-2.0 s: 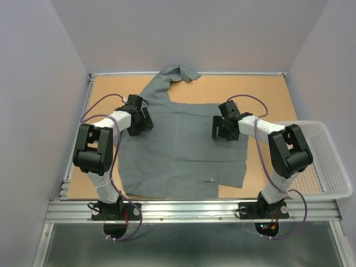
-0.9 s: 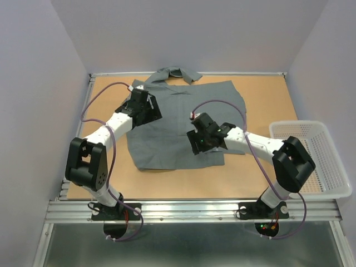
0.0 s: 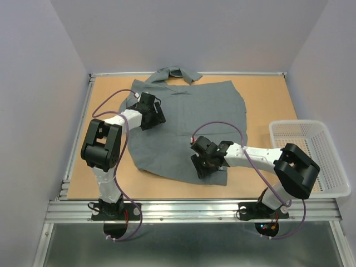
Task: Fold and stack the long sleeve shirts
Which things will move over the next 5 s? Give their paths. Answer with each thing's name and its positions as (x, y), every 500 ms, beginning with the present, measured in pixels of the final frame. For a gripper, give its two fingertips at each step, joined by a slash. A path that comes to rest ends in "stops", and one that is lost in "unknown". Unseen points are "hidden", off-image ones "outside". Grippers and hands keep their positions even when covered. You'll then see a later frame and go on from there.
robot's left gripper: (151, 127)/(163, 122) (146, 126)/(158, 120) (132, 128)/(145, 120) (120, 158)/(132, 148) (129, 152)/(135, 147) (132, 152)/(132, 152) (131, 151)/(131, 151) (127, 150)/(127, 150) (126, 137)/(126, 137) (128, 132)/(128, 132) (128, 131)/(130, 130)
robot's right gripper: (199, 178)/(205, 175) (211, 189)/(219, 186) (223, 144)/(236, 146) (237, 144)/(248, 150) (236, 146)/(246, 153) (237, 146)/(245, 152) (240, 148)/(240, 148) (245, 153)/(245, 153) (243, 133)/(243, 133) (241, 128)/(241, 128) (242, 131)/(244, 132)

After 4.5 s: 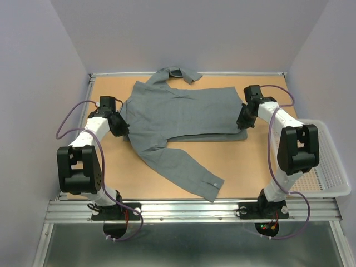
grey long sleeve shirt: (181, 123) (181, 123) (181, 123) (181, 123) (181, 123) (181, 123) (182, 121) (182, 117) (183, 113) stops
robot's left gripper: (128, 132)/(128, 132) (128, 131)/(130, 130) (125, 123)/(133, 117) (122, 126)/(131, 119) (121, 127)/(129, 121) (118, 128)/(128, 120) (117, 128)/(128, 120) (116, 125)/(127, 118) (120, 131)/(130, 124) (124, 133)/(134, 125) (129, 135)/(138, 127)
robot's right gripper: (241, 128)/(241, 128) (242, 131)/(244, 132) (239, 120)/(250, 125) (207, 137)/(217, 136) (191, 185)/(198, 176) (192, 195)/(198, 184) (197, 185)/(197, 185) (188, 136)/(188, 136) (187, 104)/(187, 104) (184, 87)/(184, 87) (178, 81)/(178, 81)

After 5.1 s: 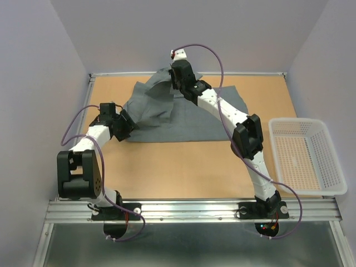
grey long sleeve shirt: (183, 111) (183, 111) (184, 111) (184, 111) (181, 113) (177, 116) stops
robot's left gripper: (130, 135)/(139, 128) (136, 134)/(144, 126) (138, 136)/(145, 128) (138, 136)/(145, 128) (135, 140)/(143, 133) (129, 145)/(137, 137) stops
robot's right gripper: (177, 78)/(177, 78) (177, 83)/(178, 83) (194, 93)/(195, 92) (207, 112)/(210, 107) (208, 108)/(223, 103) (208, 131)/(215, 135) (202, 129)/(208, 134) (200, 131)/(205, 135) (200, 131)/(205, 134) (201, 131)/(204, 134) (203, 134)/(203, 134)

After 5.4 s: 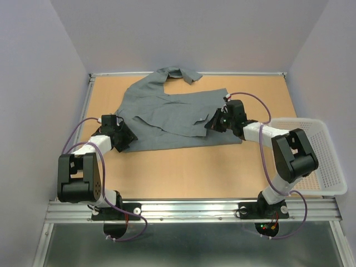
robot's left gripper: (128, 146)/(136, 139) (127, 147)/(135, 139) (126, 147)/(134, 139) (125, 147)/(134, 140) (125, 147)/(134, 140) (125, 147)/(134, 140) (121, 143)/(130, 135) (146, 128)/(156, 122) (150, 135)/(158, 128) (151, 120)/(159, 114) (169, 121)/(176, 115)
robot's right gripper: (205, 127)/(205, 127) (216, 127)/(216, 127) (225, 128)/(225, 128) (228, 125)/(228, 125) (231, 125)/(231, 125) (232, 125)/(232, 125) (226, 114)/(239, 117) (203, 123)/(211, 128) (203, 131)/(210, 137) (202, 123)/(209, 128) (198, 118)/(204, 124)

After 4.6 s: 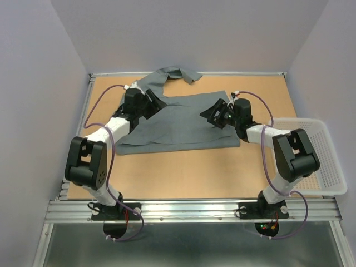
grey long sleeve shirt: (174, 118) (174, 118) (174, 118) (174, 119) (175, 121) (176, 121) (176, 122) (175, 123) (175, 125) (178, 141) (178, 141)
robot's left gripper: (158, 111)/(166, 105) (168, 120)/(175, 114) (152, 119)/(160, 113) (141, 142)/(148, 134) (134, 140)/(142, 132) (143, 138)/(151, 131) (134, 142)/(141, 134) (140, 125)/(150, 120) (142, 141)/(153, 138) (135, 150)/(146, 146) (124, 110)/(135, 107)
robot's right gripper: (200, 114)/(206, 120) (199, 118)/(204, 125) (202, 111)/(208, 117) (205, 127)/(212, 133) (209, 134)/(217, 140) (198, 128)/(204, 132) (199, 140)/(206, 143) (197, 124)/(205, 124) (195, 144)/(203, 142) (203, 161)/(211, 158) (227, 122)/(240, 124)

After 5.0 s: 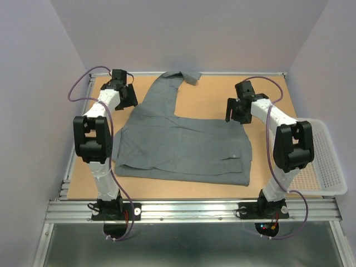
grey long sleeve shirt: (178, 141) (178, 141) (178, 141) (178, 141) (179, 140) (179, 140) (178, 133) (176, 132) (175, 137) stops
robot's left gripper: (124, 109)/(135, 105) (127, 112)/(137, 112) (134, 113)/(139, 113) (137, 114)/(137, 114) (137, 114)/(137, 114) (136, 113)/(136, 113) (133, 103)/(133, 103) (129, 106)/(129, 106) (126, 114)/(126, 114) (125, 119)/(125, 119) (121, 125)/(126, 123)
robot's right gripper: (227, 122)/(239, 123) (222, 121)/(236, 124) (222, 120)/(235, 123) (231, 122)/(242, 124) (237, 118)/(245, 119) (237, 119)/(240, 119) (239, 112)/(239, 112) (238, 112)/(238, 112) (237, 127)/(237, 127) (235, 126)/(237, 126) (233, 125)/(238, 127)

